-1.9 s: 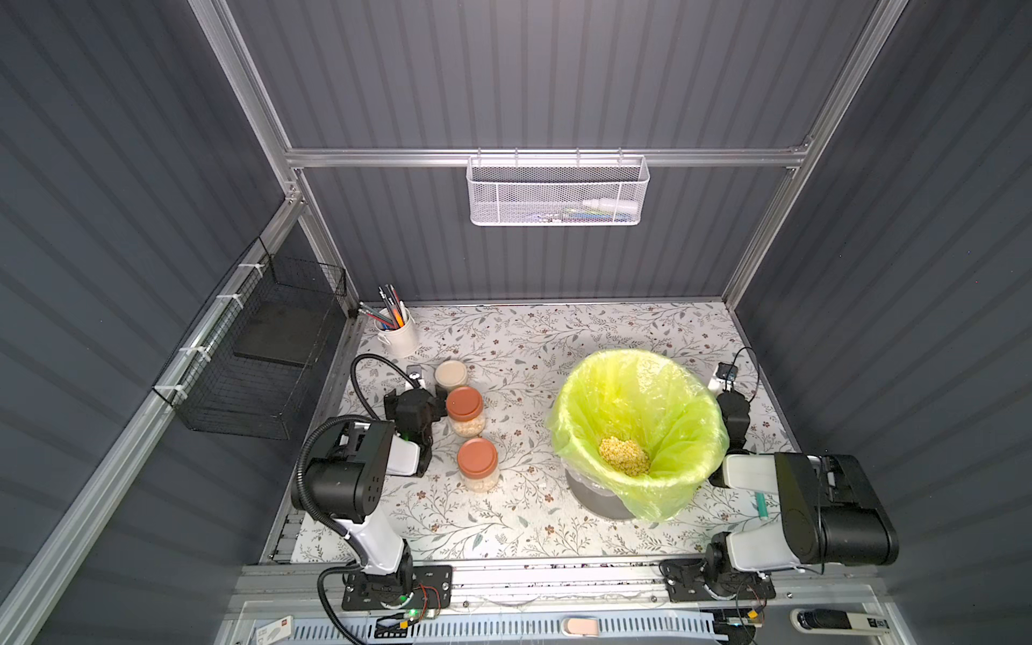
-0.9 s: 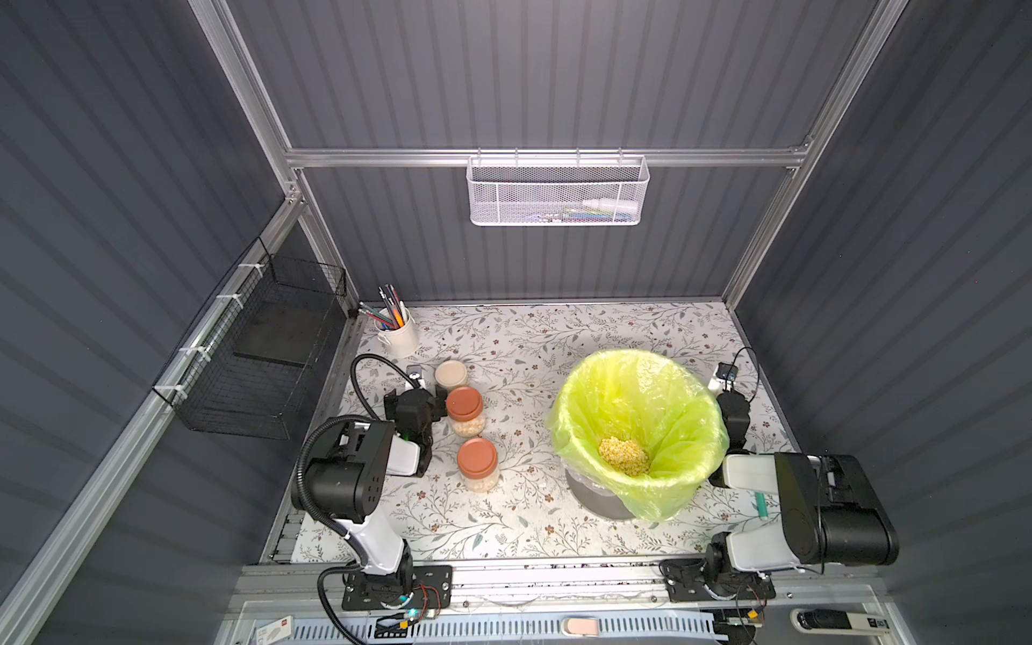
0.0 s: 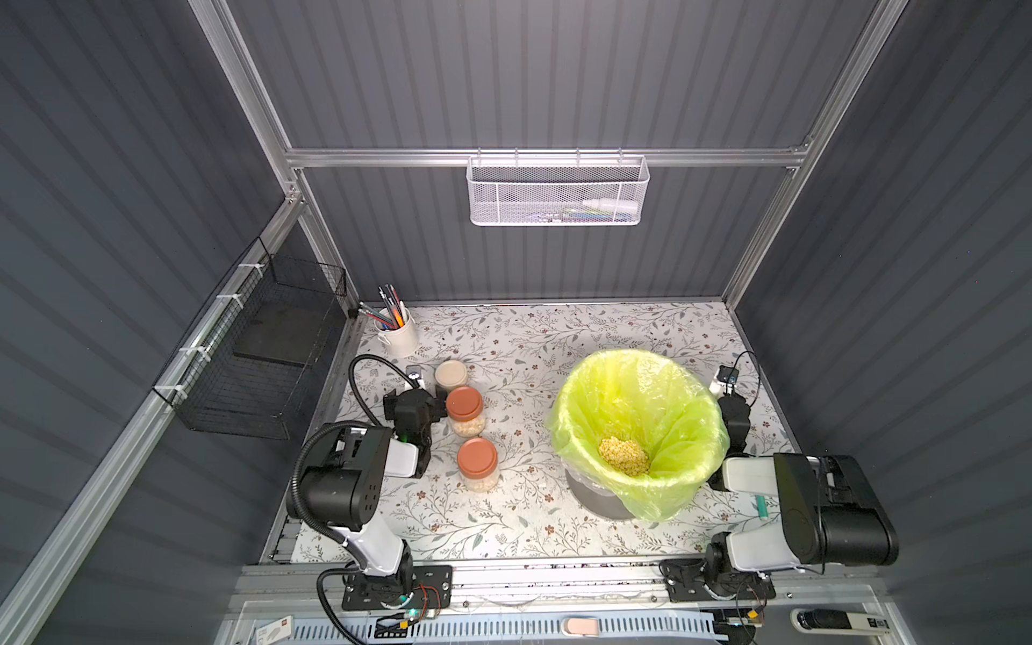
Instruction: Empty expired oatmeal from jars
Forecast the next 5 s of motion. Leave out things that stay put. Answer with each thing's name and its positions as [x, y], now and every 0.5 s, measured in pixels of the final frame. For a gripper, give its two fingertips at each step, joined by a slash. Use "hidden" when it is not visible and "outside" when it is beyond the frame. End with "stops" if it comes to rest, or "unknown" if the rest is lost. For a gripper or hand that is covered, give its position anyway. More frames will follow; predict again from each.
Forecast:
bin with yellow-green liner: [637, 434] [637, 434] [637, 434] [637, 434] [637, 434] [637, 434] [636, 434] [633, 433] [630, 426] [627, 420] [617, 402]
robot's left gripper: [397, 391]/[436, 388] [389, 374]/[431, 371] [405, 362]/[448, 364] [449, 351]/[489, 365] [469, 353]/[508, 371] [497, 373]/[533, 399] [500, 394]/[536, 419] [508, 422]/[542, 449] [531, 439]/[563, 471] [534, 431]/[567, 462] [530, 419]/[565, 447]
robot's right gripper: [681, 379]/[722, 387] [689, 369]/[732, 379] [703, 366]/[746, 381] [734, 386]/[775, 412] [738, 395]/[773, 429] [722, 403]/[751, 438] [694, 410]/[714, 443] [688, 409]/[708, 441] [678, 406]/[698, 438] [674, 400]/[696, 432] [666, 381]/[688, 412]

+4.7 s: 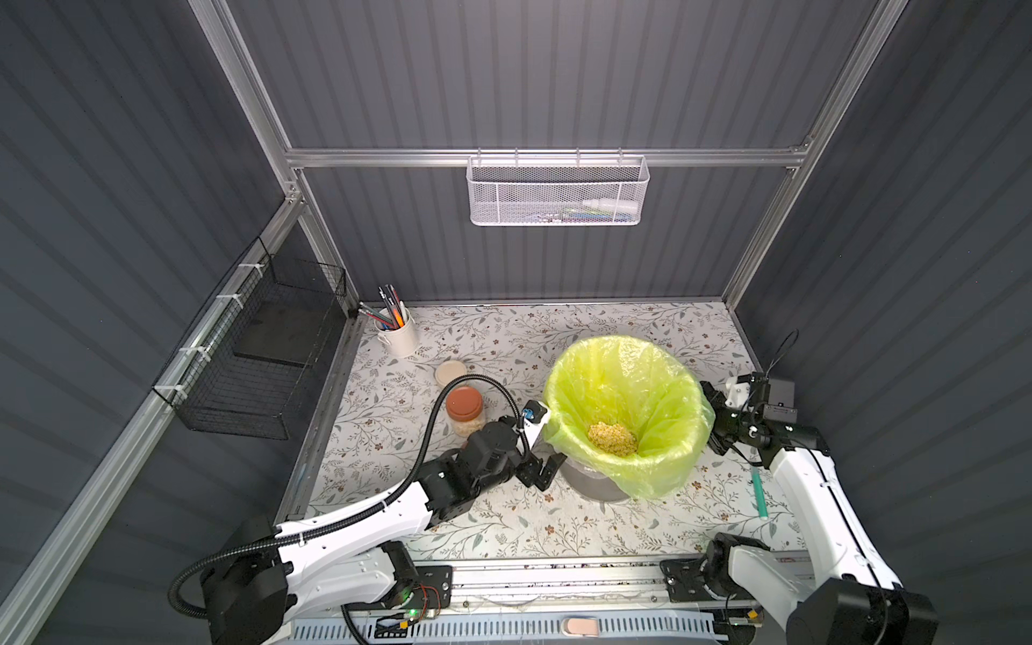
bin with yellow-green liner: [626, 418] [612, 392] [598, 374] [591, 369] [590, 369] [583, 365] [563, 354] [543, 343] [522, 333] stops
robot's left gripper: [534, 425]/[568, 455] [525, 411]/[561, 435] [507, 392]/[545, 411] [491, 378]/[532, 393] [485, 380]/[526, 396] [477, 380]/[518, 399] [446, 374]/[491, 385] [406, 381]/[454, 380] [400, 400]/[448, 394] [393, 409]/[441, 400] [391, 414]/[439, 404]
robot's right gripper: [672, 395]/[694, 427] [661, 374]/[683, 405] [641, 357]/[663, 386] [636, 354]/[658, 382] [666, 360]/[692, 387] [659, 418]/[695, 440] [619, 403]/[656, 414] [586, 374]/[620, 381] [567, 350]/[599, 359] [561, 346]/[591, 357] [597, 370]/[629, 384]

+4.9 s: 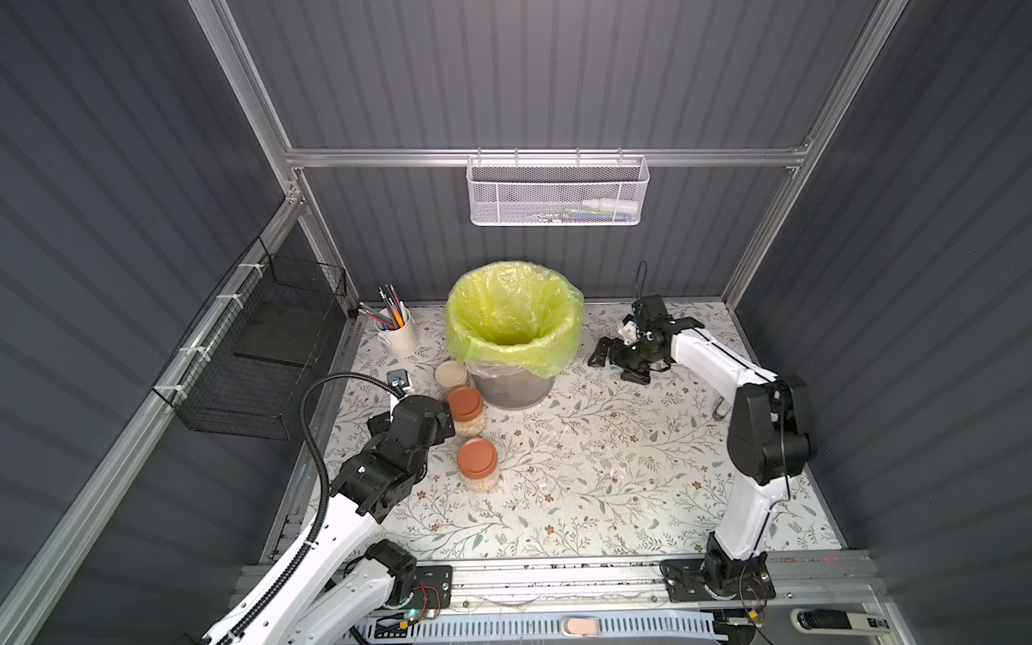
oatmeal jar with orange lid: [477, 464] [477, 464] [477, 464] [477, 464] [476, 464] [472, 463] [472, 461] [472, 460] [475, 459] [491, 456] [526, 450]
robot's left gripper: [391, 414]/[439, 404] [387, 423]/[434, 409] [390, 436]/[436, 420] [378, 453]/[423, 432] [366, 471]/[408, 442] [360, 474]/[401, 443] [360, 474]/[401, 443] [360, 474]/[401, 443] [360, 474]/[402, 443] [364, 467]/[407, 439] [393, 433]/[437, 417]
robot's right gripper: [588, 364]/[619, 378] [594, 412]/[629, 420] [535, 450]/[572, 437] [490, 470]/[525, 446] [469, 485]/[501, 455] [460, 484]/[491, 454] [457, 478]/[490, 449] [455, 478]/[488, 450] [457, 471]/[488, 446] [466, 468]/[496, 444] [508, 453]/[540, 434]

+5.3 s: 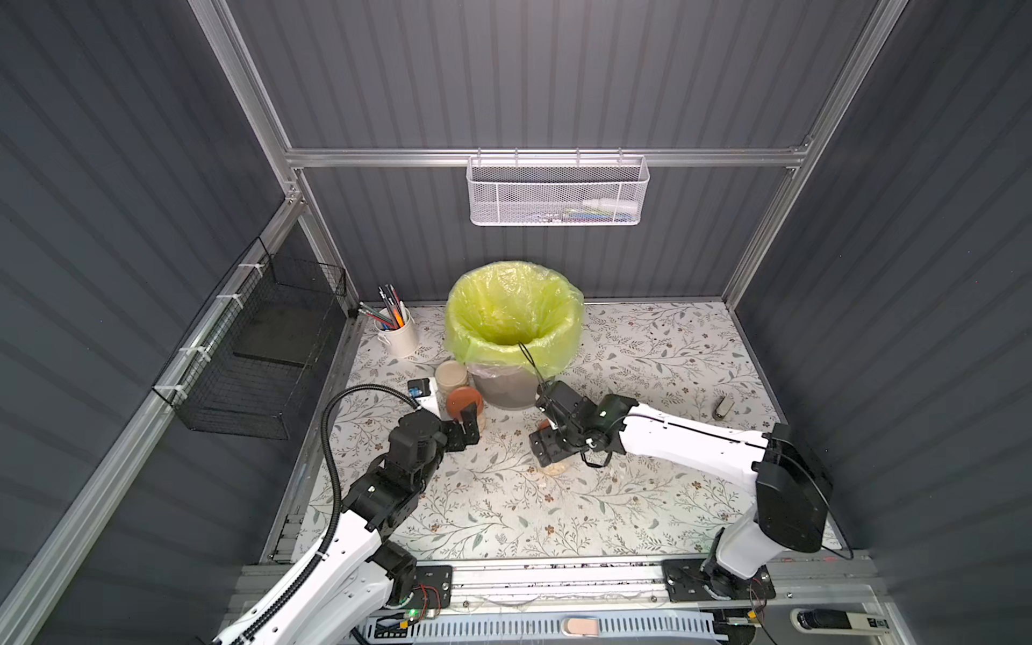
oatmeal jar with orange lid: [552, 445] [601, 435] [630, 434] [630, 429] [630, 426] [627, 425] [625, 424] stops
robot's left gripper: [434, 409]/[476, 406] [511, 399]/[549, 421] [563, 415]/[597, 451] [587, 412]/[617, 452] [600, 416]/[626, 458] [603, 413]/[629, 453] stops
robot's right gripper: [536, 449]/[569, 435] [588, 431]/[625, 429] [618, 422]/[654, 429] [618, 409]/[652, 417] [616, 412]/[651, 421] [614, 412]/[648, 422] [611, 411]/[644, 421] [610, 410]/[642, 420] stops

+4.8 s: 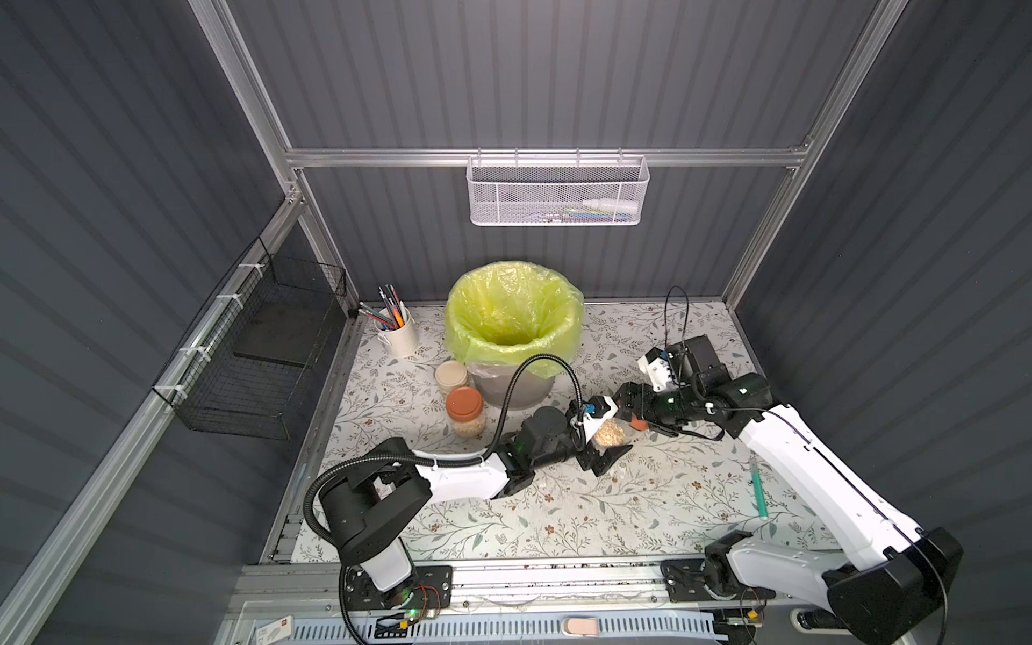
robot's right gripper: [605, 409]/[636, 421] [605, 408]/[635, 420] [604, 409]/[635, 421] [603, 412]/[637, 426] [607, 416]/[639, 431] [619, 430]/[650, 448] [623, 423]/[652, 443] [631, 394]/[660, 421] [621, 394]/[654, 419] [616, 395]/[652, 418] [606, 403]/[643, 422]

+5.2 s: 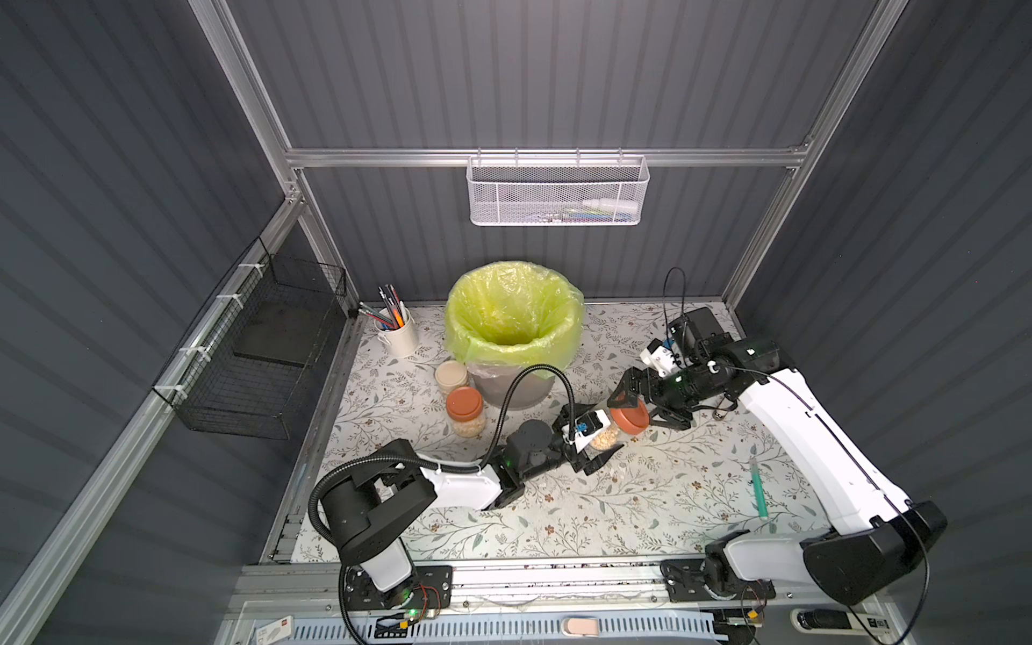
robot's right gripper: [609, 404]/[644, 421] [613, 408]/[644, 418] [615, 423]/[635, 405] [615, 427]/[632, 399] [617, 425]/[634, 390] [637, 389]/[665, 368] [639, 401]/[671, 421] [618, 399]/[654, 422] [607, 401]/[647, 422] [605, 405]/[643, 423] [604, 412]/[638, 416]

